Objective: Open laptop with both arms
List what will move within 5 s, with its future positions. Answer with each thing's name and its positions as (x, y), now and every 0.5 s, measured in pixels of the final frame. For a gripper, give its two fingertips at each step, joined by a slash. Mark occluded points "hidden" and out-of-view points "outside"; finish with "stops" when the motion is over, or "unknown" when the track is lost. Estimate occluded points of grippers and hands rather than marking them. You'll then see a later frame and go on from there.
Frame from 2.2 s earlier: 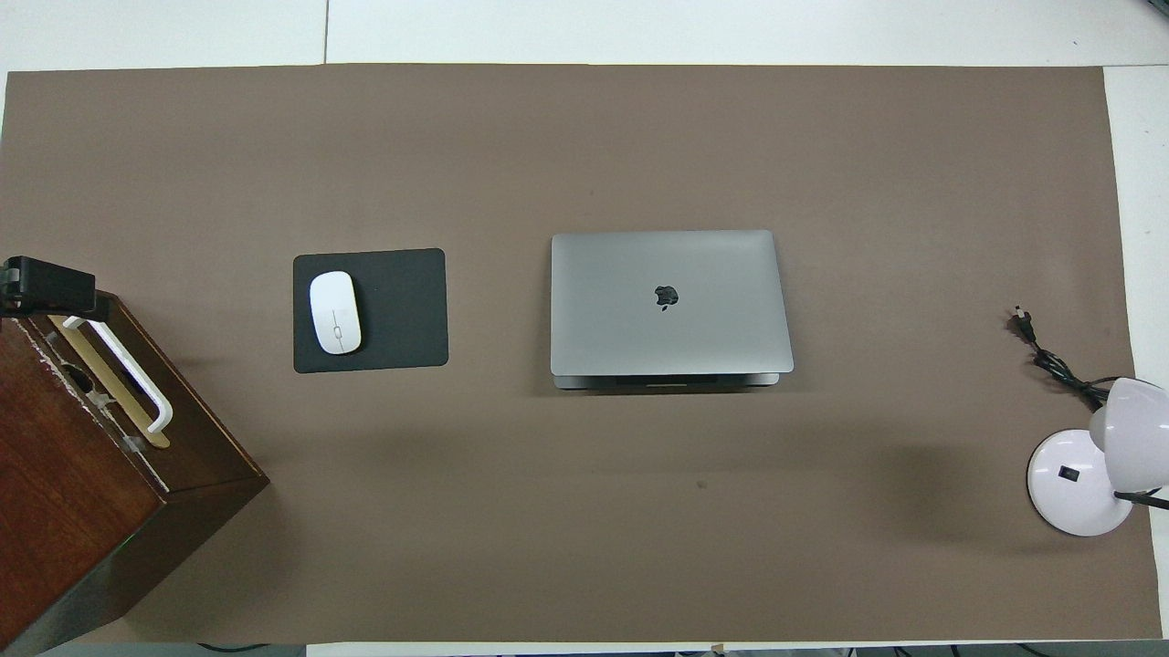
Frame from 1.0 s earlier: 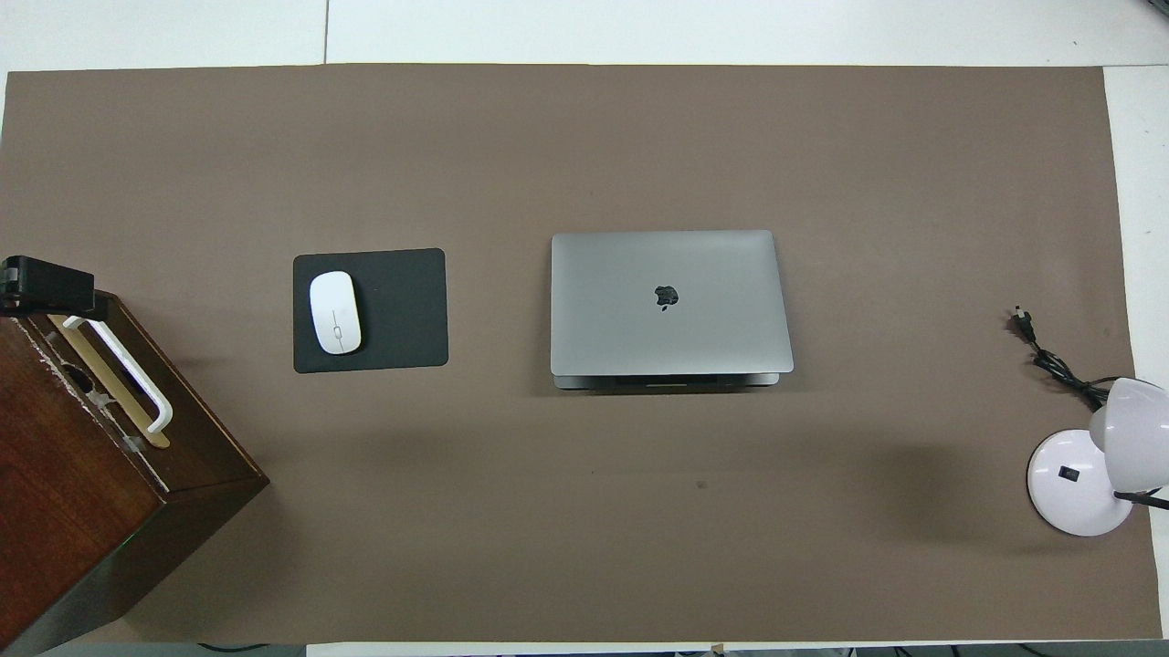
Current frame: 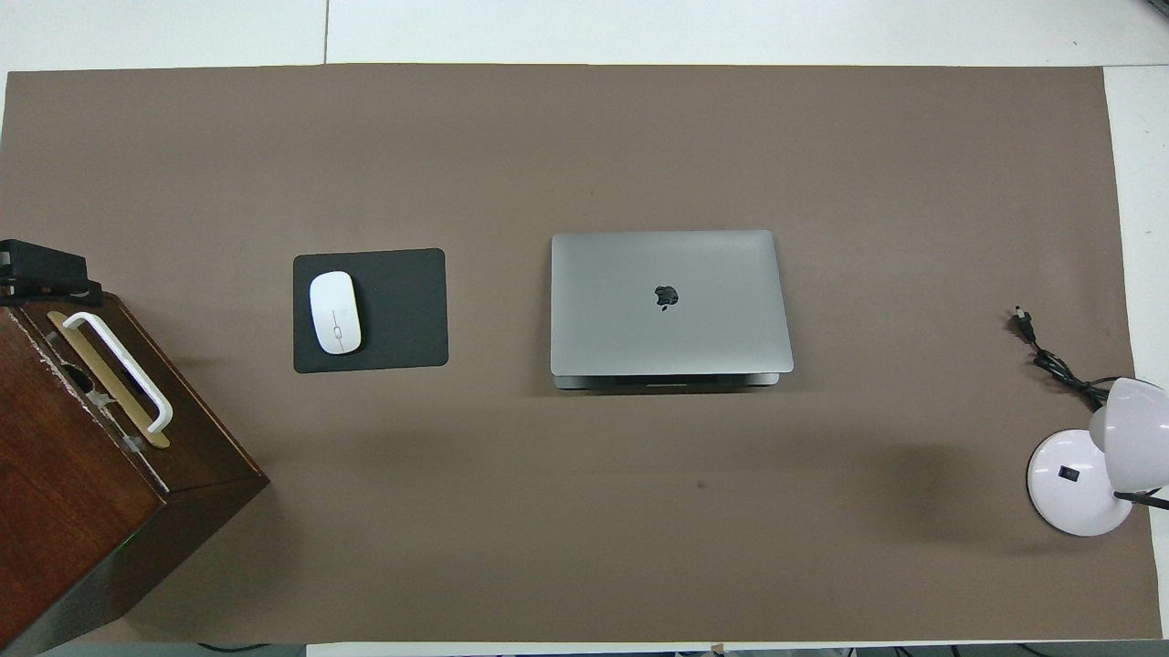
robot's left gripper: (89, 294)/outside (91, 272)/outside (65, 286)/(51, 290) (89, 268)/(88, 268) (155, 290)/(154, 291) (229, 310)/(229, 310) (317, 337)/(316, 337) (367, 357)/(366, 357) (435, 373)/(434, 373) (498, 398)/(497, 398) (530, 407)/(530, 407)
robot's right gripper: outside outside outside/(1167, 258) outside/(1165, 260) outside/(1111, 280) outside/(1084, 305) outside/(1092, 321) (1142, 300)/(1050, 289) (980, 301)/(921, 276) (851, 364)/(811, 328) (761, 412)/(741, 359)

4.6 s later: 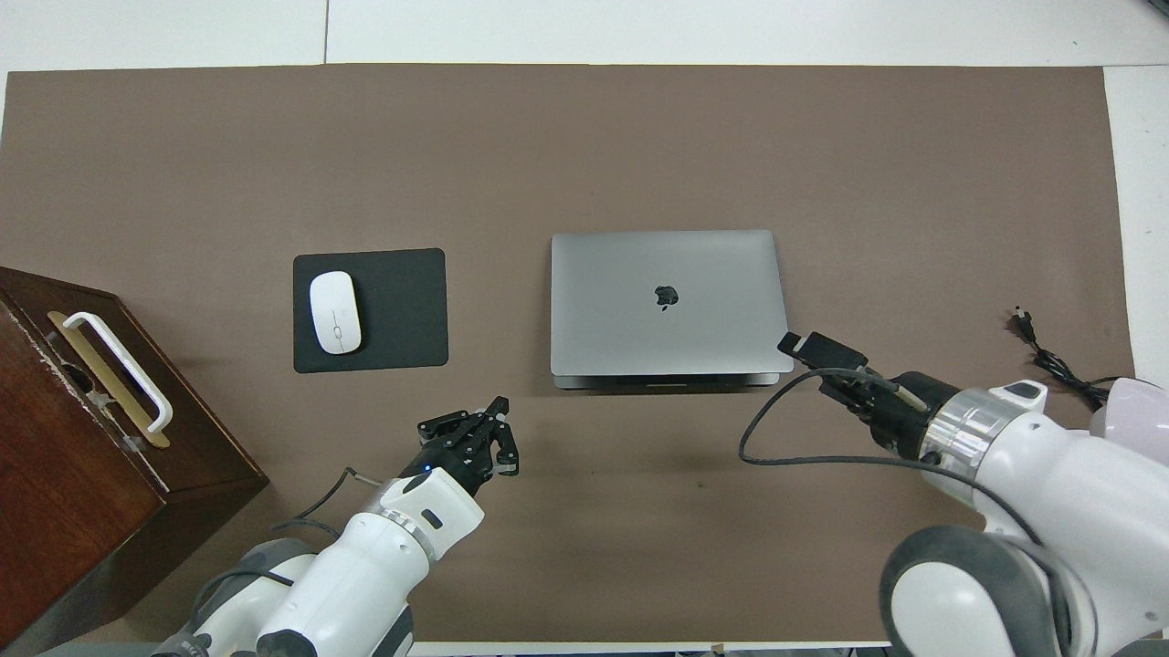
robot's left gripper: (503, 399)/(503, 399) (543, 408)/(542, 407) (568, 387)/(568, 387) (570, 376)/(569, 376) (571, 367)/(570, 367) stops
robot's right gripper: (824, 378)/(786, 340) (753, 418)/(739, 359) (738, 416)/(727, 359) (720, 421)/(708, 369) (733, 451)/(720, 404) (733, 455)/(719, 408) (730, 463)/(718, 417) (736, 461)/(726, 416) (742, 451)/(734, 406) (741, 426)/(736, 378) (736, 408)/(730, 359)

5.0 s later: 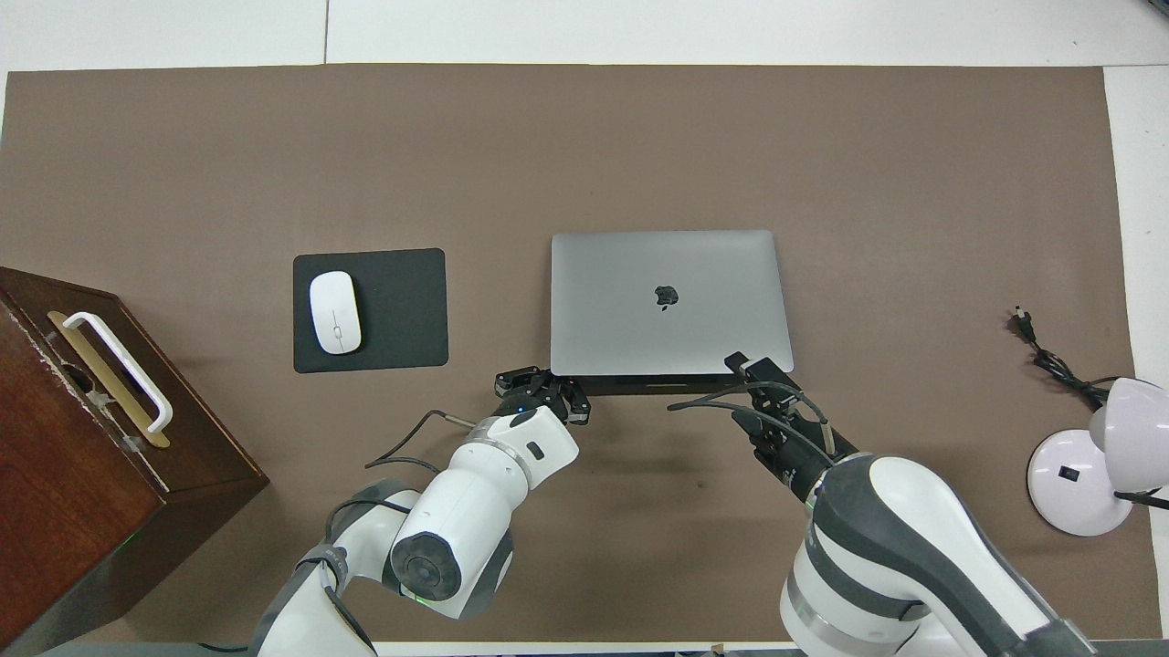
robot's right gripper: (736, 407)/(729, 358) (732, 393)/(724, 342) (736, 376)/(729, 325) (729, 351)/(722, 300) (726, 321)/(720, 270) (727, 282)/(729, 230) (727, 221)/(748, 162) (743, 175)/(778, 110) (758, 149)/(803, 82) (756, 150)/(802, 83) (764, 110)/(821, 38)

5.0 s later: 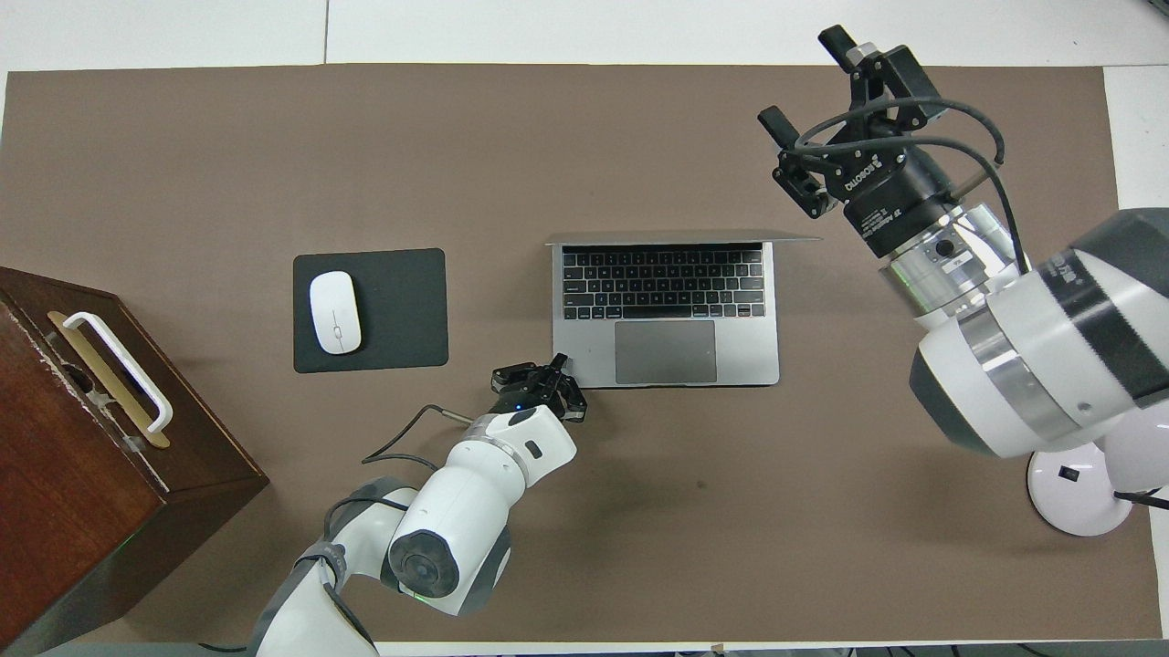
robot's left gripper: (562, 356)/(561, 356) (562, 356)/(561, 356) (553, 345)/(552, 345) (551, 343)/(551, 342) (557, 337)/(556, 337) (548, 332)/(548, 332) (502, 317)/(502, 317) (440, 302)/(440, 302) (343, 269)/(342, 268) (234, 280)/(233, 279) (134, 324)/(79, 301)
robot's right gripper: (767, 105)/(824, 31) outside outside outside (1140, 170)/(1054, 181) (1122, 373)/(1025, 357) (1107, 364)/(1008, 353) (1115, 365)/(1016, 352) (1120, 365)/(1021, 351) (1134, 365)/(1036, 350) (1142, 348)/(1043, 333)

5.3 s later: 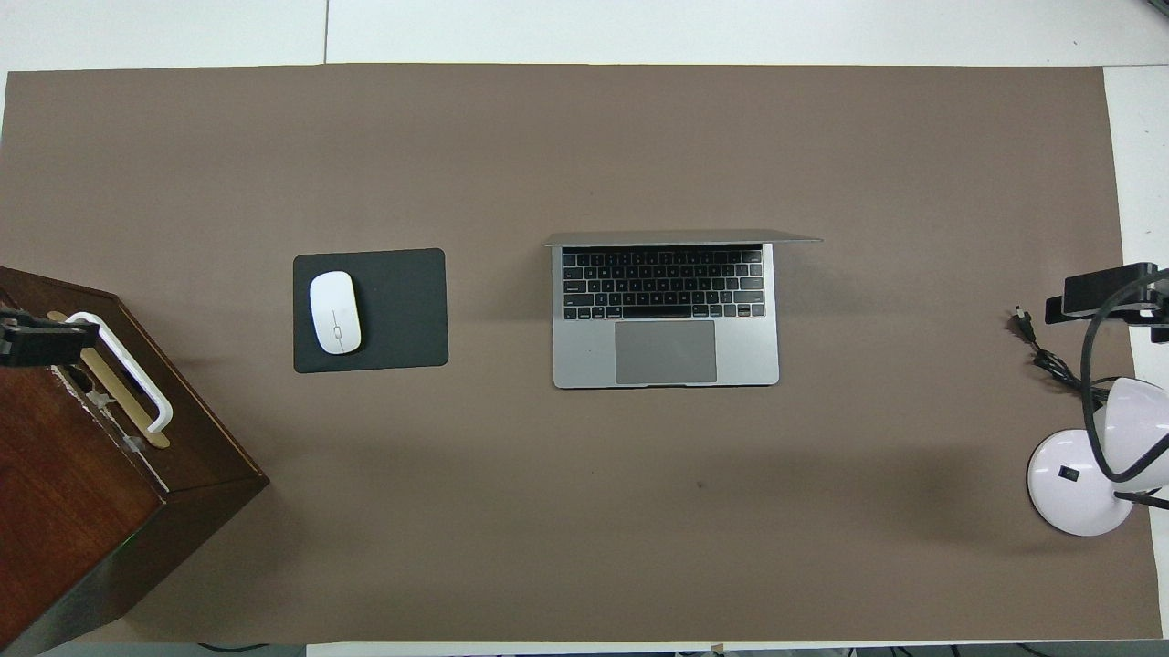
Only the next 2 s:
robot's left gripper: (85, 331)/outside (14, 311)/outside (62, 281)/outside (83, 276)/outside (80, 272)/outside

